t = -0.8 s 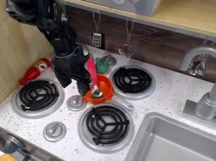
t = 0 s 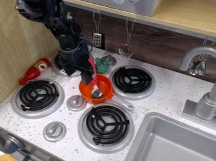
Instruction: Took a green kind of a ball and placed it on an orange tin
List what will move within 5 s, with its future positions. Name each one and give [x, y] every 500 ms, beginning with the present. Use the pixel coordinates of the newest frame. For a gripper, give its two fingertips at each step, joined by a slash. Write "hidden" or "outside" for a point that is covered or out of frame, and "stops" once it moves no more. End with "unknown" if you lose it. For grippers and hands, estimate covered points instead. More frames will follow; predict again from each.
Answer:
green bumpy ball-shaped toy vegetable: [101, 66] [101, 66] [101, 66] [101, 66] [101, 66] [101, 66] [102, 66] [104, 67] [105, 65] [104, 61] [95, 65]
black robot gripper: [70, 75]/[87, 84] [84, 64]/[96, 71] [93, 57]/[102, 63] [95, 57]/[104, 62] [95, 58]/[105, 64] [95, 61]/[106, 67] [97, 62]/[103, 66] [98, 62]/[103, 66] [99, 62]/[103, 64] [98, 58]/[103, 60] [90, 61]/[96, 64]

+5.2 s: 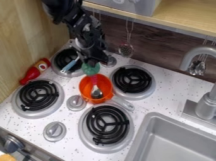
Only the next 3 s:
green bumpy ball-shaped toy vegetable: [91, 68] [89, 76] [93, 83] [97, 89] stops
black robot gripper: [86, 63]/[92, 67] [83, 71]/[91, 74] [85, 74]/[96, 78] [88, 78]/[101, 83] [84, 73]/[102, 79] [78, 62]/[97, 68] [70, 61]/[88, 67]

